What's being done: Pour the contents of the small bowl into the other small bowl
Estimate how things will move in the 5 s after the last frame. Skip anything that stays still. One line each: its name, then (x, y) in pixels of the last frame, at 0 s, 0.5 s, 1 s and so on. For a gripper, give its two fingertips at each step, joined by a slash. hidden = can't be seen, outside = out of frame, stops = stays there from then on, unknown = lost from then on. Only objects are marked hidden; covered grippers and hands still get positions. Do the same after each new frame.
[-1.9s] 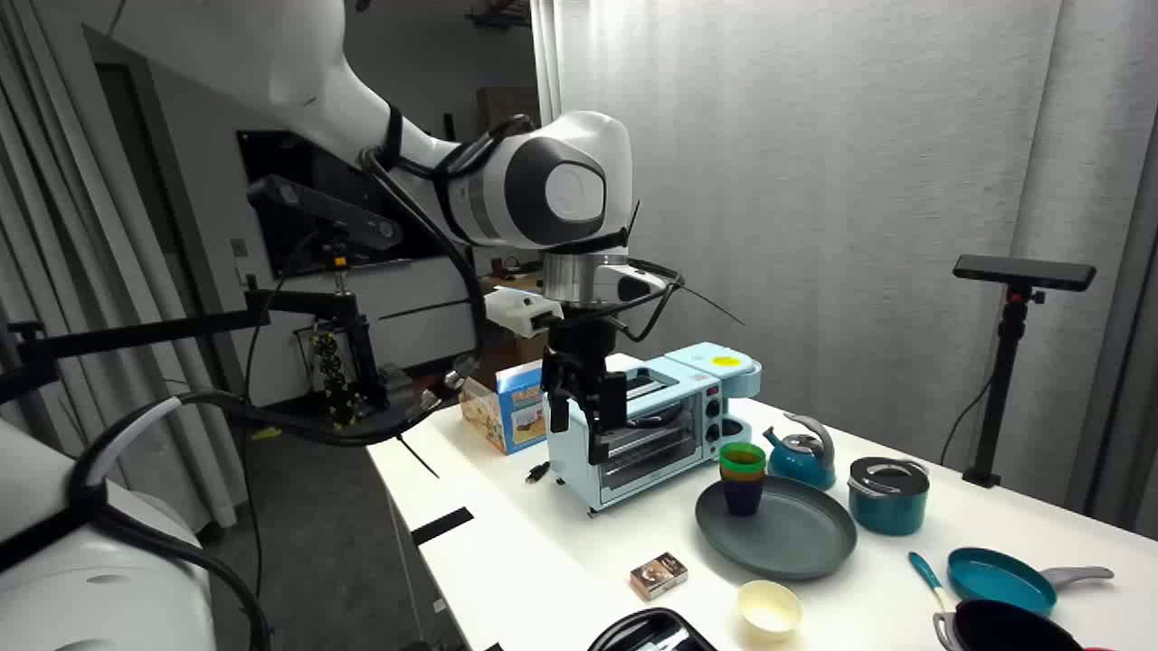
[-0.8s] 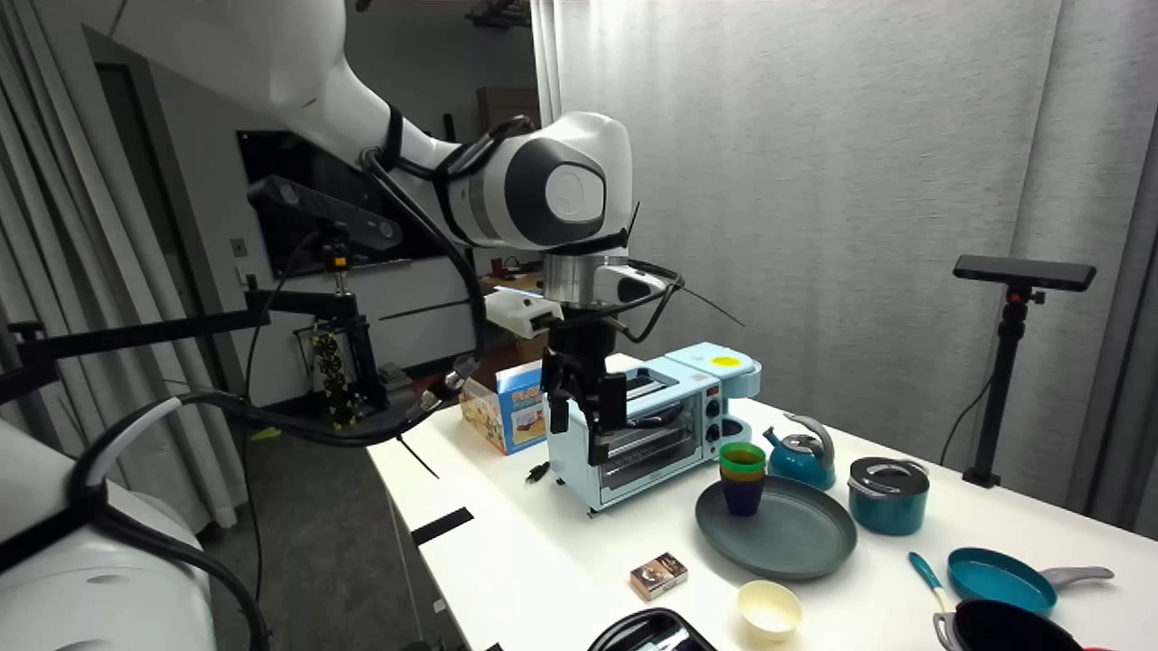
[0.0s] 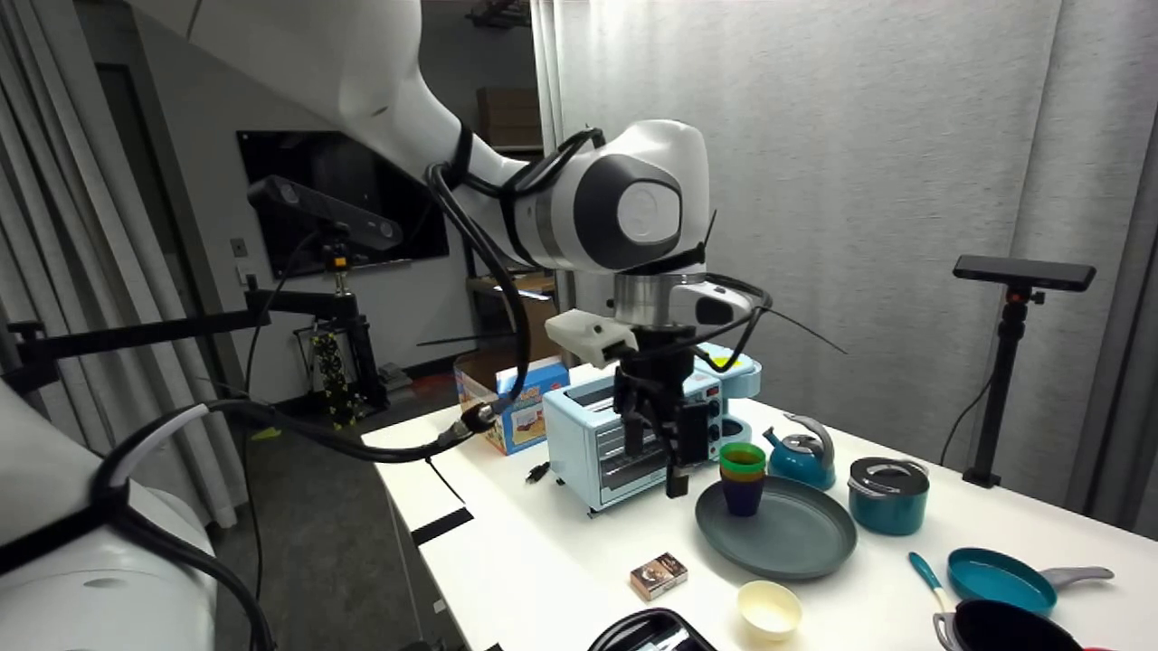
gripper: (676, 492)/(636, 457) (767, 548)/(720, 501) (773, 551)/(726, 503) (805, 589)/(759, 532) outside/(820, 588) outside/(852, 635) outside/(861, 644) outside outside outside outside

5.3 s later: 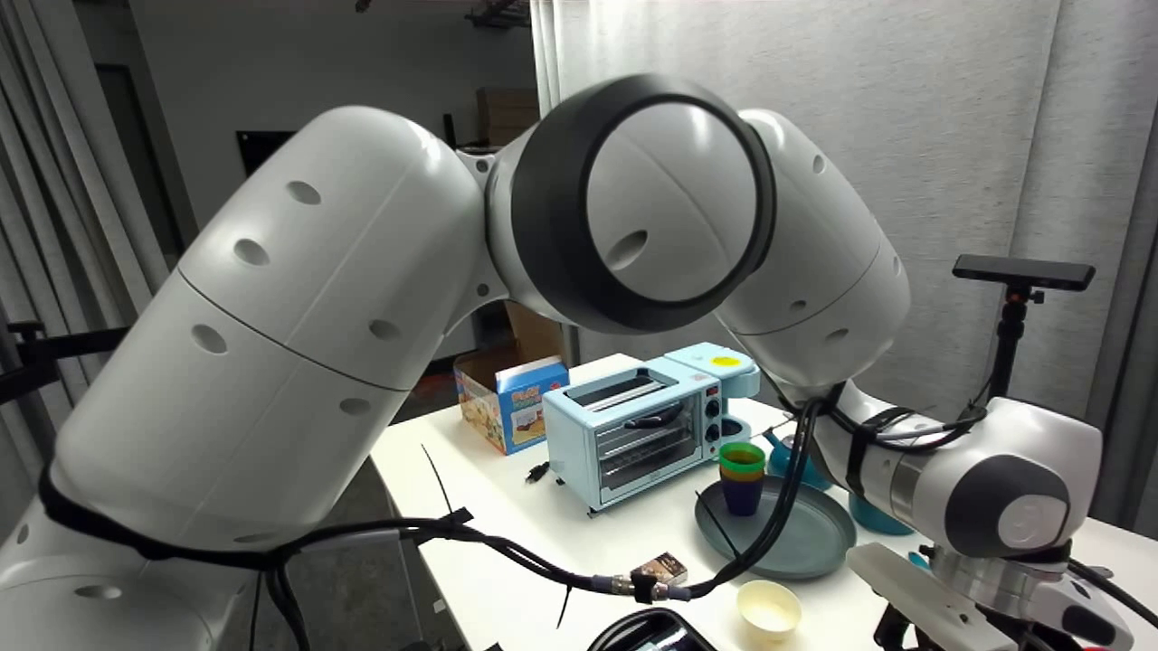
small cream bowl: hidden hidden hidden hidden (855, 626) (806, 593) (798, 593) stops
yellow toy fry: hidden hidden hidden (857, 646) (836, 603) (787, 573) (778, 576) (770, 578) (765, 579) stops
yellow toy fry: hidden hidden hidden hidden (854, 610) (805, 579) (796, 579) (787, 579) stops
yellow toy fry: hidden hidden hidden hidden (843, 618) (794, 586) (785, 586) (777, 586) stops
yellow toy fry: hidden hidden hidden hidden (856, 625) (805, 591) (796, 591) (787, 590) stops
gripper: outside outside outside outside (895, 649)/(892, 647) (837, 610)/(834, 608) (805, 600)/(802, 599) (816, 595)/(813, 594) stops

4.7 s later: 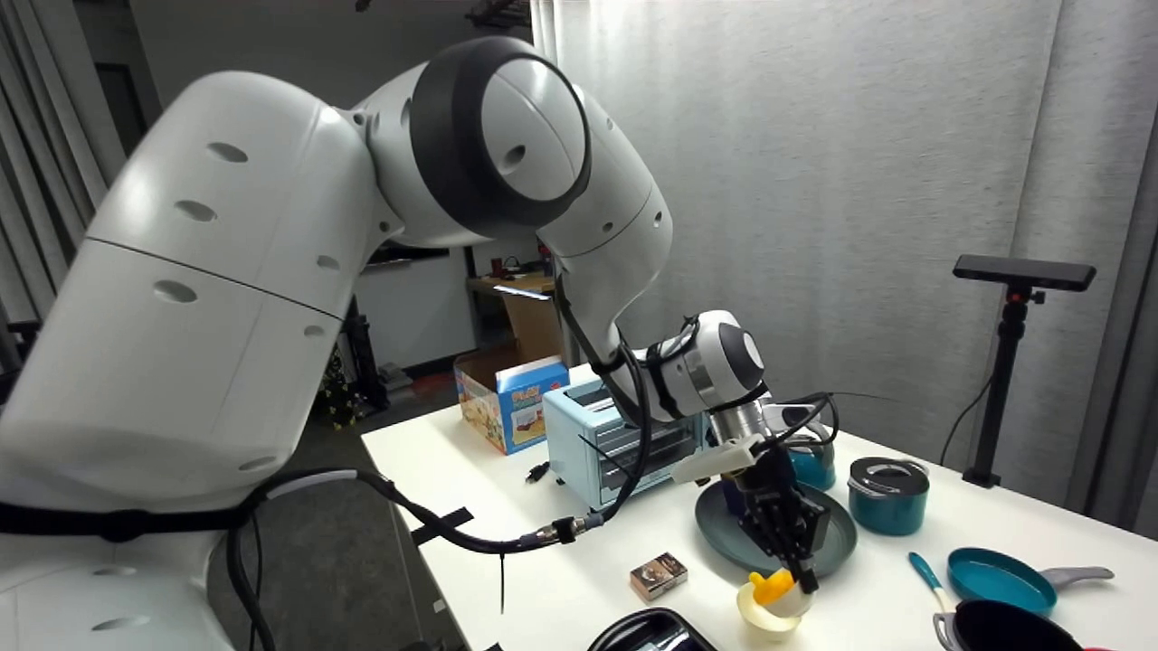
small cream bowl: (784, 595) (793, 595) (802, 590) (805, 589) (805, 586) (804, 583) (796, 578) (789, 569) (781, 563) stops
yellow toy fry: (762, 586) (771, 587) (775, 588) (753, 617) (760, 620) stops
yellow toy fry: (778, 582) (788, 582) (794, 579) (794, 580) (792, 580) (789, 581) (780, 581) (773, 576) (758, 574) (742, 572) (722, 576)
yellow toy fry: (769, 590) (779, 591) (785, 587) (781, 586) (779, 585) (775, 584) (769, 583) (764, 578) (756, 575) (746, 577) (733, 595)
gripper: (812, 589)/(810, 589) (821, 585)/(819, 585) (827, 578)/(825, 578) (825, 576)/(823, 577) (823, 571)/(821, 572) (820, 572)/(818, 572) (805, 568)/(804, 569) (802, 559)/(801, 560) (783, 548)/(782, 549) stops

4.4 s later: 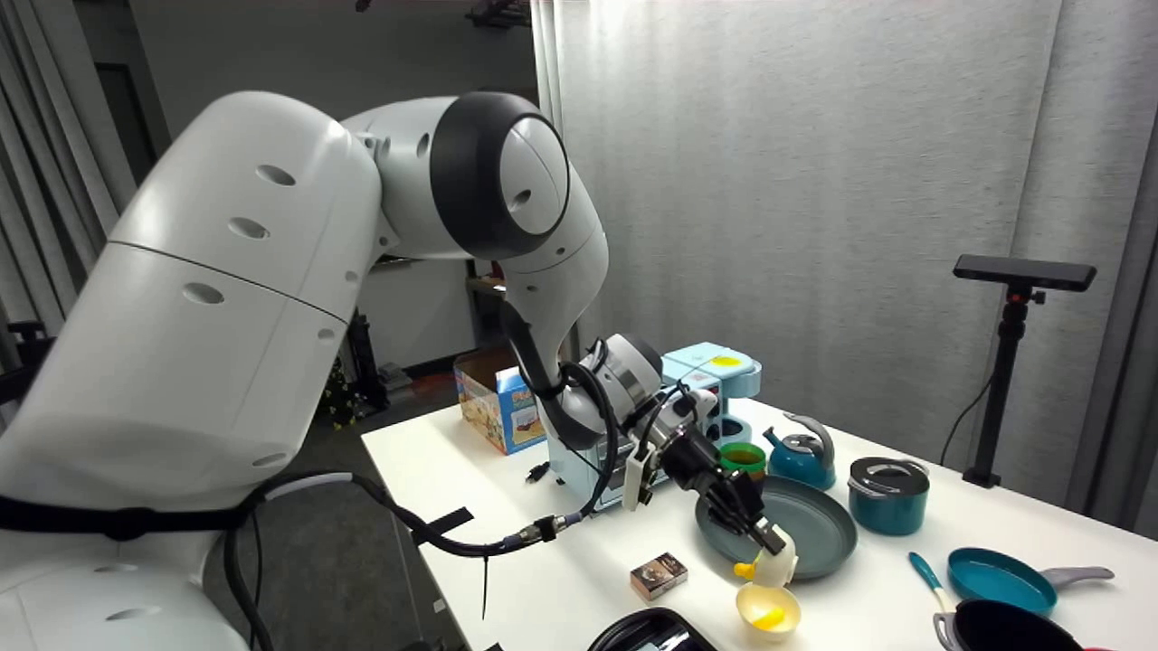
small cream bowl: (774, 559) (776, 558) (778, 556) (780, 554) (788, 543) (795, 531) (795, 528) (782, 538) (770, 548) (758, 557) (775, 574)
yellow toy fry: (746, 571) (726, 575) (706, 579) (688, 582) stops
yellow toy fry: (749, 573) (736, 592) (722, 610) (709, 627) stops
gripper: (780, 547)/(780, 548) (780, 547)/(779, 548) (780, 547)/(779, 547) (783, 544)/(783, 545) (789, 533)/(789, 534) (800, 513)/(800, 514) (795, 510)/(795, 511) (784, 524)/(784, 525) (762, 548)/(763, 548) (750, 558)/(752, 558) (734, 568)/(736, 568)

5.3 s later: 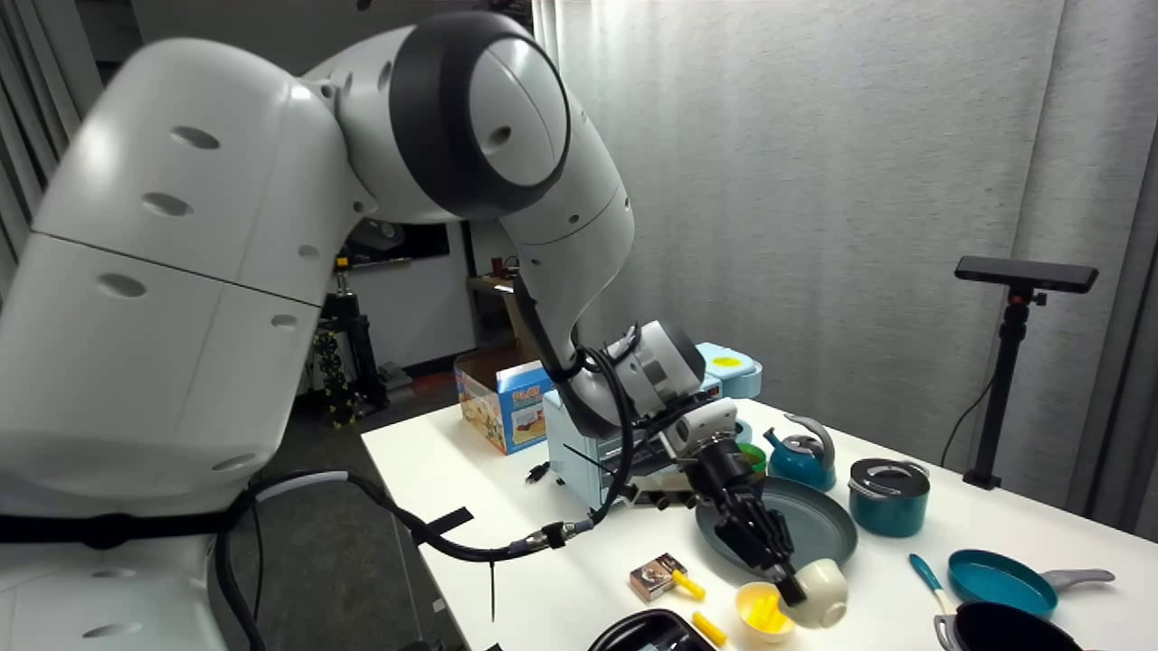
gripper: (799, 597)/(801, 596) outside outside outside outside outside outside outside (879, 645)/(831, 594) (824, 553)/(778, 520) (772, 502)/(730, 478)

